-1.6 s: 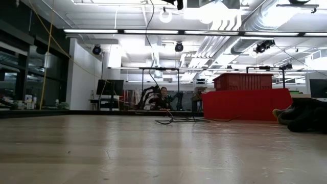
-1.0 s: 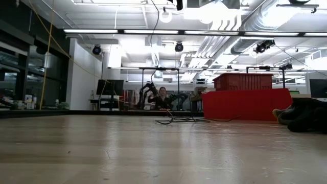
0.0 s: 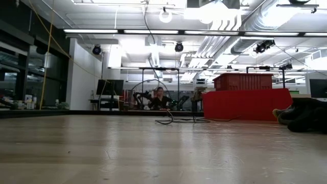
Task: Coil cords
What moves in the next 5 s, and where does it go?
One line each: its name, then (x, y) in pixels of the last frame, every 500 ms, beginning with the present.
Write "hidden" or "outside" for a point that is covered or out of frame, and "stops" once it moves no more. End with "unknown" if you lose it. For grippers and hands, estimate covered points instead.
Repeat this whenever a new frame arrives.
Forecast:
black cord: (158, 87) (156, 88) (154, 89) (152, 90) (153, 90) (153, 90) (153, 90) (152, 91) stops

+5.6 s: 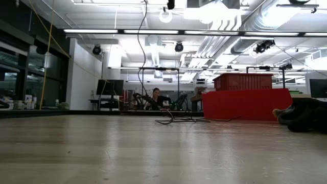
black cord: (151, 91) (151, 92) (152, 91) (153, 89) (151, 87) (151, 83) (157, 81) (163, 86) (163, 88) (162, 88) (160, 86)

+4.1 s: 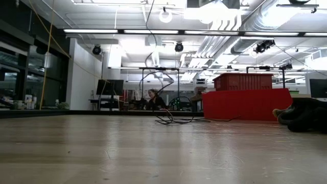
black cord: (163, 89) (162, 88) (160, 86) (158, 85) (159, 83) (154, 82) (149, 82) stops

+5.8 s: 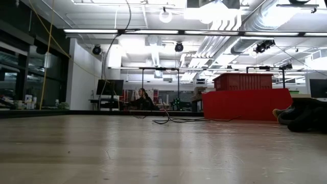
black cord: (132, 75) (134, 75) (132, 73) (132, 73) (133, 73) (132, 70) (132, 73) (136, 77) (143, 79) (148, 80) (143, 75)

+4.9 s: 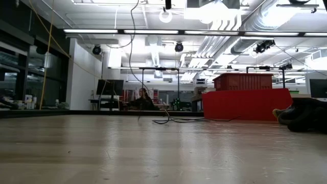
black cord: (142, 76) (146, 73) (146, 73) (146, 74) (133, 66) (140, 64) (138, 64) (138, 64) (138, 65) (142, 68) (148, 74)

